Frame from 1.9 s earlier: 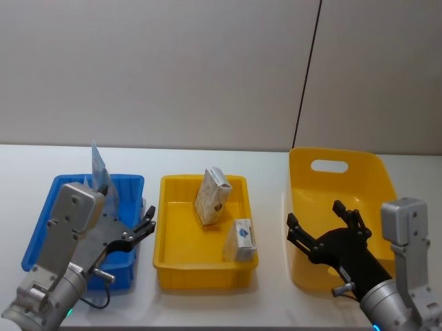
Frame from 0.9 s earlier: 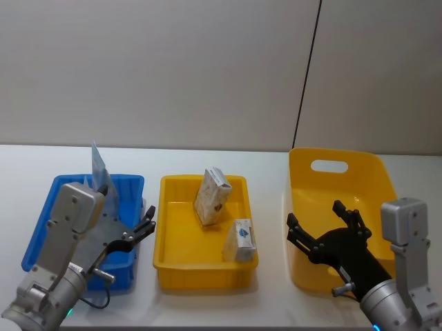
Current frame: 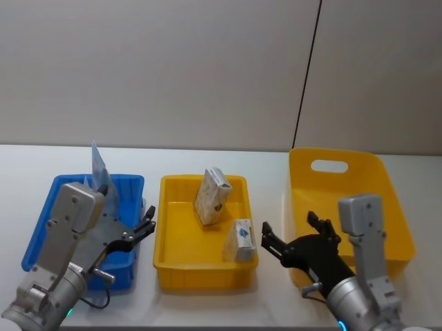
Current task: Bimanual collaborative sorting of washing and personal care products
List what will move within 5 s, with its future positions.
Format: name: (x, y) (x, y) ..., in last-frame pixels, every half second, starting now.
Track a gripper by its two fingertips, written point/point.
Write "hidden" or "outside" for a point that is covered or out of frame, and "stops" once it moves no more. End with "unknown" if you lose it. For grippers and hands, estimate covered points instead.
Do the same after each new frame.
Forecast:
white patterned carton with blue logo: (239, 242) (239, 242) (239, 242) (239, 242) (239, 242) (234, 241) (231, 233) (233, 208) (261, 175) (292, 177) (323, 188)
robot's right gripper: (264, 225)/(308, 214) (242, 234)/(285, 224) (229, 238)/(271, 229) (219, 240)/(260, 232) (217, 242)/(253, 235) (224, 240)/(242, 238) (225, 233)/(239, 231) (227, 208)/(241, 205) (256, 169)/(271, 167) (308, 157)/(324, 156) (336, 174)/(351, 174)

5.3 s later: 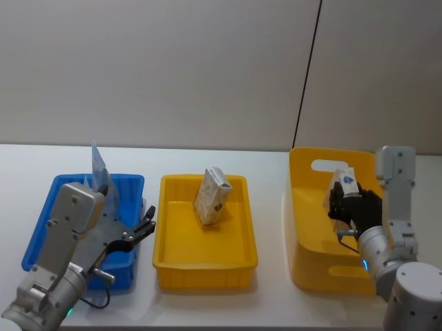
white patterned carton with blue logo: (341, 194) (332, 241) (331, 250) stops
light blue tube with red logo: (90, 219) (90, 219) (90, 219) (90, 219) (90, 219) (90, 219) (90, 219) (89, 219) (88, 219) (92, 208) (102, 187)
robot's left gripper: (107, 188)/(151, 210) (107, 188)/(151, 210) (107, 188)/(151, 210) (92, 188)/(138, 209) (69, 198)/(116, 215) (71, 201)/(116, 217) (76, 199)/(118, 214) (76, 207)/(108, 218) (82, 213)/(97, 218) (86, 203)/(97, 207) (97, 177)/(109, 182)
robot's right gripper: (338, 184)/(352, 184) (327, 186)/(362, 185) (313, 178)/(358, 175) (308, 173)/(353, 169) stops

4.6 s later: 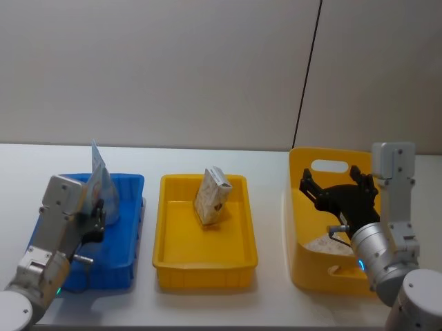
light blue tube with red logo: (93, 205) (104, 183) (131, 167) (175, 154) (200, 150) (205, 149) (209, 148) stops
robot's left gripper: (88, 198)/(99, 202) (101, 172)/(113, 176) (127, 156)/(139, 162) (174, 144)/(185, 150) (198, 139)/(209, 146) (205, 138)/(216, 145) stops
robot's right gripper: (306, 171)/(351, 167) (306, 171)/(351, 167) (306, 171)/(351, 167) (306, 171)/(351, 167) (298, 173)/(343, 166) (274, 178)/(317, 166) (247, 191)/(287, 170) (227, 201)/(263, 173) (216, 202)/(249, 168) (204, 202)/(235, 166) (199, 195)/(230, 159)

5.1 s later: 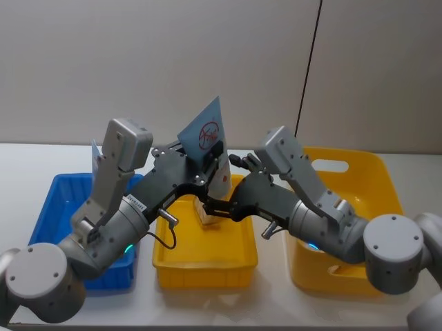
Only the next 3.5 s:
light blue tube with red logo: (210, 148) (209, 148) (210, 146) (215, 141) (241, 135) (276, 132) (316, 136) (348, 151)
robot's left gripper: (208, 137)/(219, 145) (208, 137)/(219, 145) (201, 130)/(230, 150) (194, 127)/(235, 155) stops
robot's right gripper: (198, 194)/(228, 158) (196, 187)/(217, 162) (194, 184)/(212, 162) (206, 172)/(221, 158) (235, 156)/(245, 150) (270, 146)/(277, 143) (309, 149)/(317, 148) (344, 170)/(362, 169)

